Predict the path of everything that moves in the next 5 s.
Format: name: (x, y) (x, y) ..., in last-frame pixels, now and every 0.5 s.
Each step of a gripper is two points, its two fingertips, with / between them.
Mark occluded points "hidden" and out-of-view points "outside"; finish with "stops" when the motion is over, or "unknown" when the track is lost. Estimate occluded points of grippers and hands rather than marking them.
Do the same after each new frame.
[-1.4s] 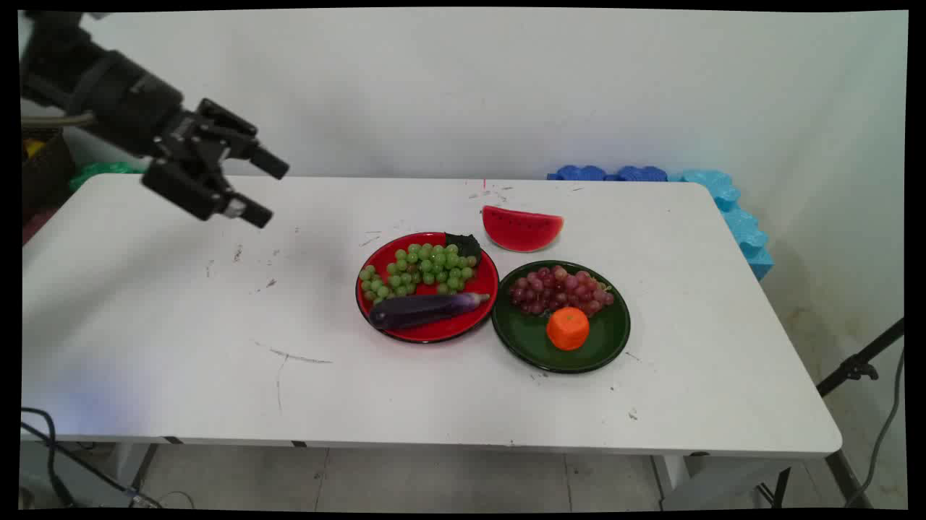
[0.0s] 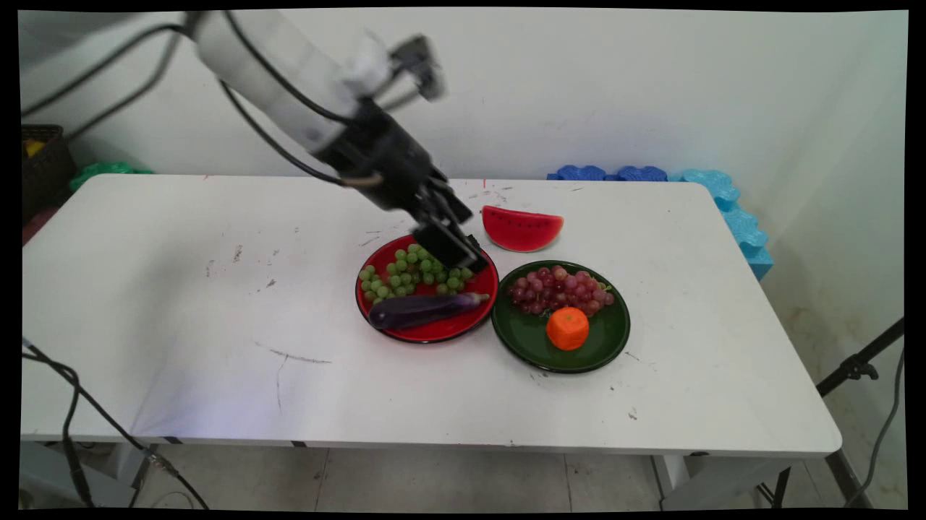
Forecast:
orange fruit: (567, 328) (567, 328) (567, 328) (567, 328) (567, 328) (567, 328) (570, 334) (561, 322) (532, 313) (484, 326) (461, 346)
black robot gripper: (483, 267)/(469, 215) (521, 295)/(510, 250) (559, 322)/(550, 284) (580, 337)/(573, 301) (587, 346)/(581, 310) (590, 351)/(584, 317) (586, 344)/(583, 321) (576, 331)/(573, 309) (544, 321)/(545, 299) (489, 339)/(499, 313) (461, 361)/(474, 334)

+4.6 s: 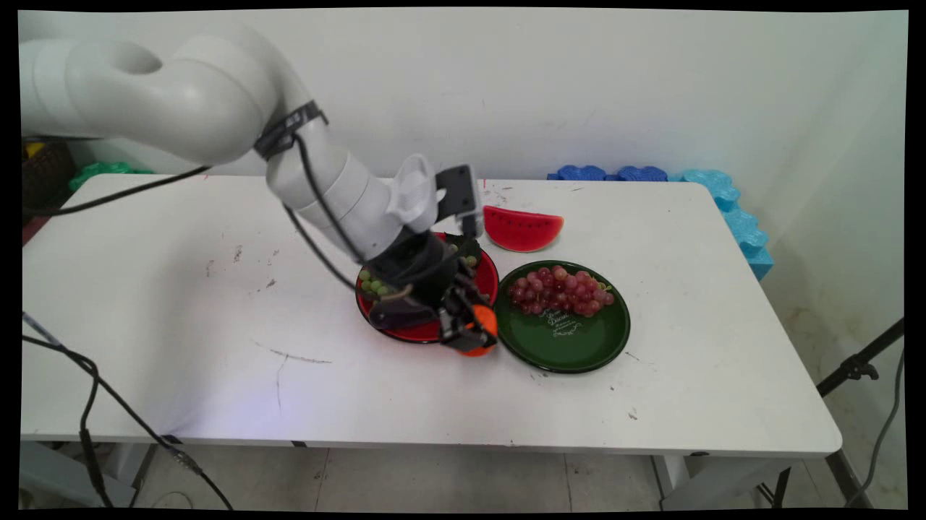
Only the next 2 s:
orange fruit: (475, 331) (459, 349) (462, 357) (468, 359) (475, 362)
black robot gripper: (477, 344)/(489, 318) (459, 365)/(472, 337) (463, 373)/(475, 345) (470, 375)/(481, 348) (477, 378)/(488, 351)

